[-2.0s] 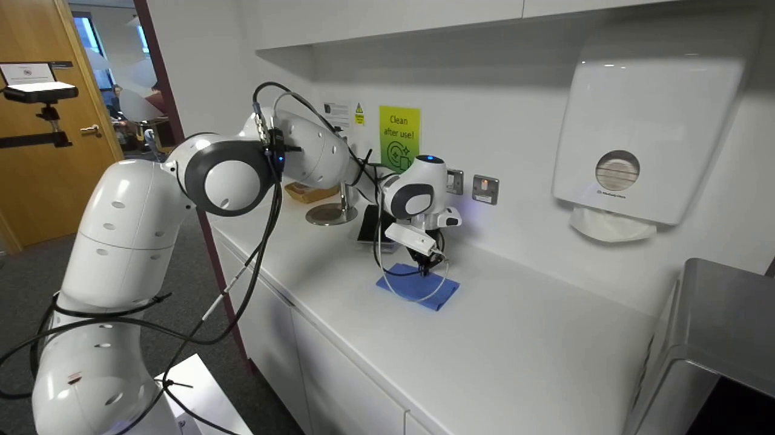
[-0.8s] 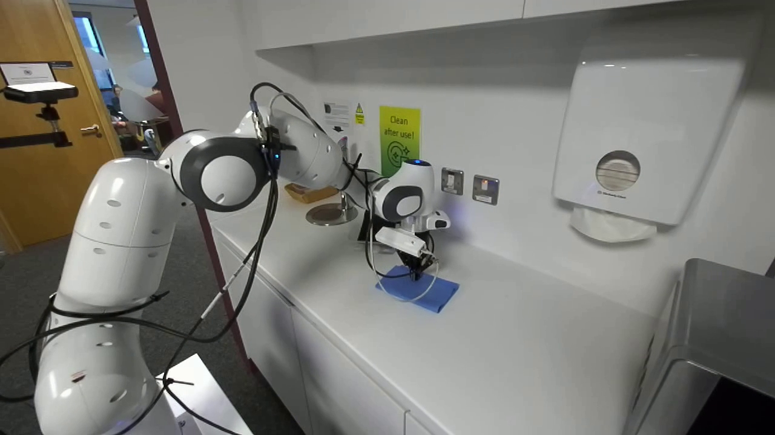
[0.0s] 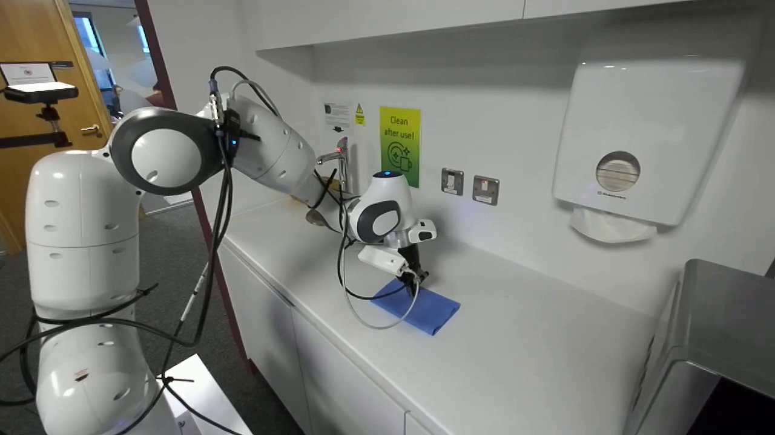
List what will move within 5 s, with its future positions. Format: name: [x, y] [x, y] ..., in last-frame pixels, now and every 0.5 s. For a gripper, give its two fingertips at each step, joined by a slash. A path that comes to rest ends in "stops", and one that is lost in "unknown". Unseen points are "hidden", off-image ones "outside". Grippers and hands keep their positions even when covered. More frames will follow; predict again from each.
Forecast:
folded blue cloth: [415, 306] [412, 319] [416, 334] [426, 350] [445, 366] [466, 381] [489, 379] [507, 371] [505, 345] [492, 317] [473, 298]
gripper: [414, 295]/[414, 295] [410, 306]/[410, 306] [414, 319]/[413, 319] [424, 334]/[424, 334] [441, 354]/[441, 354] [469, 366]/[469, 366] [493, 368]/[493, 368] [510, 358]/[510, 357] [509, 334]/[509, 334] [492, 308]/[492, 308] [471, 288]/[471, 288]

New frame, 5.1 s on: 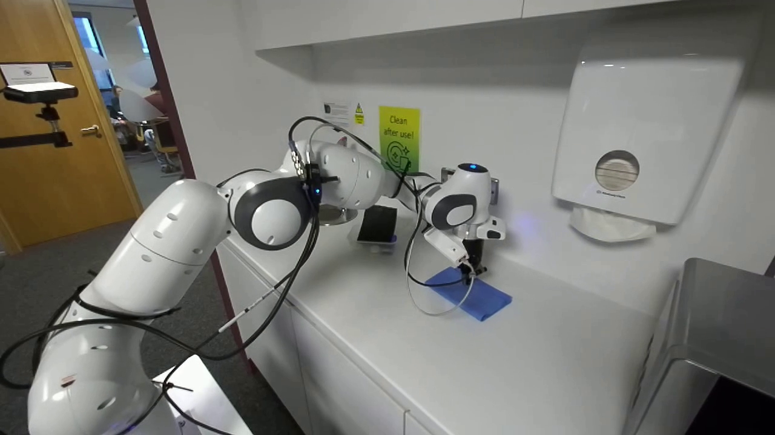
folded blue cloth: [467, 294] [451, 284] [436, 274] [420, 270] [406, 277] [393, 285] [385, 298] [379, 312] [401, 344] [431, 378] [467, 399]
gripper: [467, 284]/[467, 284] [454, 274]/[454, 274] [435, 264]/[435, 263] [418, 262]/[418, 262] [404, 268]/[404, 268] [389, 278]/[388, 278] [373, 288]/[373, 288] [379, 301]/[379, 301] [402, 328]/[402, 328] [433, 365]/[433, 365] [471, 384]/[471, 383]

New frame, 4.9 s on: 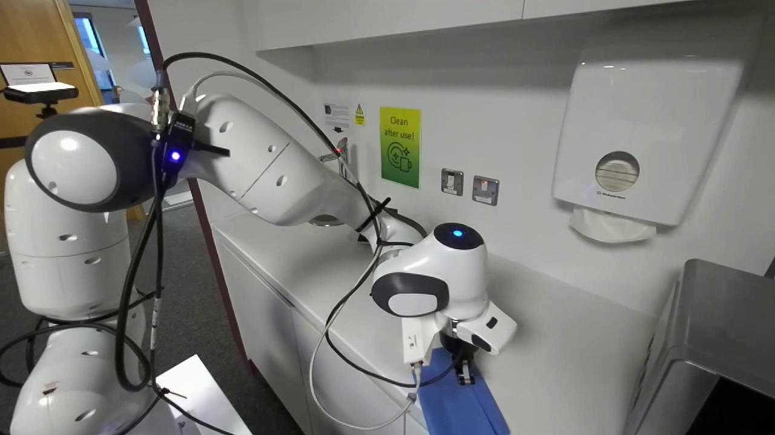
folded blue cloth: [459, 398] [489, 403] [506, 394] [512, 360] stops
gripper: [462, 381]/[462, 381] [492, 386]/[491, 385] [509, 378]/[509, 377] [512, 345]/[512, 345] [507, 317]/[507, 317] [496, 291]/[496, 291] [489, 275]/[489, 275] [478, 284]/[478, 284] [464, 314]/[464, 314] [461, 328]/[461, 328] [473, 359]/[473, 359]

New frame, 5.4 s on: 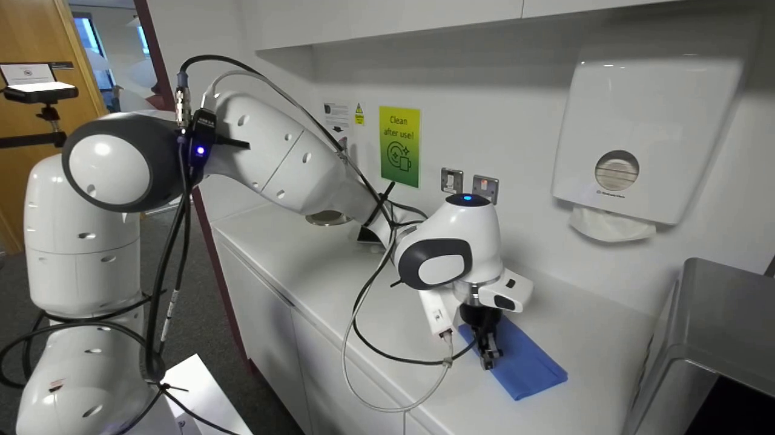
folded blue cloth: [511, 354] [511, 354] [513, 355] [512, 342] [507, 327] [505, 324] [505, 324] [505, 324] [505, 324] [504, 321] [502, 316]
gripper: [489, 367]/[489, 367] [502, 359]/[502, 359] [510, 363]/[510, 363] [513, 349]/[513, 349] [502, 321]/[502, 321] [489, 293]/[489, 293] [493, 291]/[493, 290] [492, 303]/[492, 303] [482, 317]/[482, 317] [484, 317]/[484, 317] [482, 311]/[481, 311]

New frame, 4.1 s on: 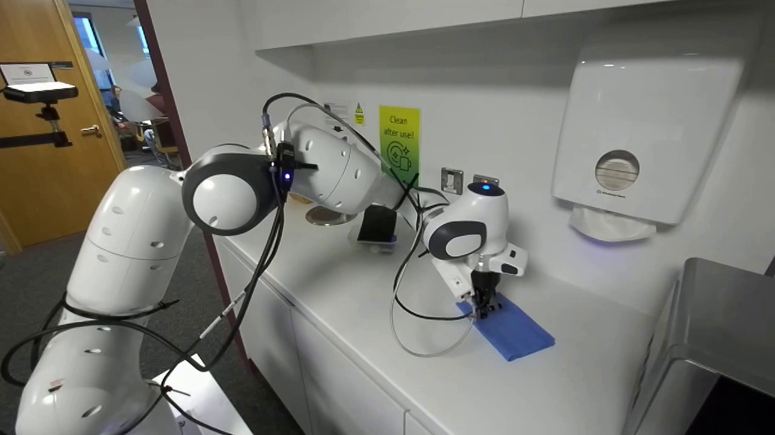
folded blue cloth: [505, 324] [503, 319] [500, 313] [487, 298] [473, 285] [455, 272] [438, 265] [424, 265] [414, 273] [404, 283] [394, 294]
gripper: [482, 318]/[482, 317] [484, 316]/[484, 316] [479, 307]/[479, 307] [467, 293]/[467, 293] [454, 280]/[454, 279] [439, 268]/[439, 268] [423, 261]/[423, 261] [409, 262]/[409, 262] [397, 271]/[397, 271] [382, 281]/[381, 281] [371, 290]/[371, 290]

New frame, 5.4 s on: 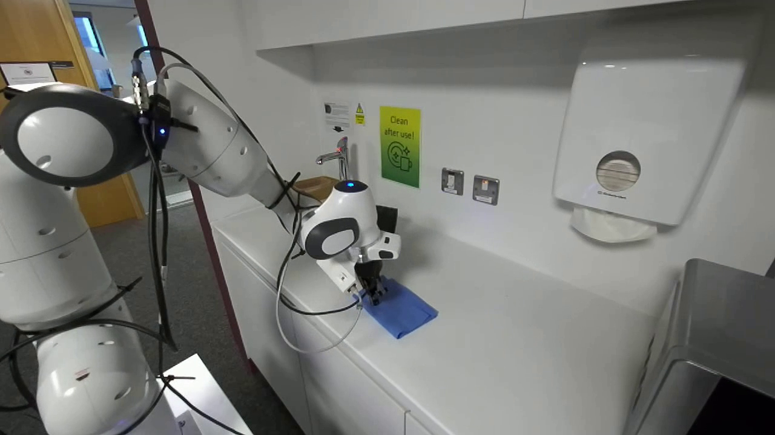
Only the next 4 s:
folded blue cloth: [395, 307] [416, 330] [441, 343] [472, 345] [498, 344] [491, 323] [486, 310] stops
gripper: [376, 303]/[376, 303] [394, 323]/[394, 323] [419, 334]/[419, 334] [449, 335]/[449, 335] [476, 330]/[476, 330] [484, 303]/[484, 303] [469, 269]/[469, 269] [442, 257]/[442, 257] [418, 268]/[414, 266]

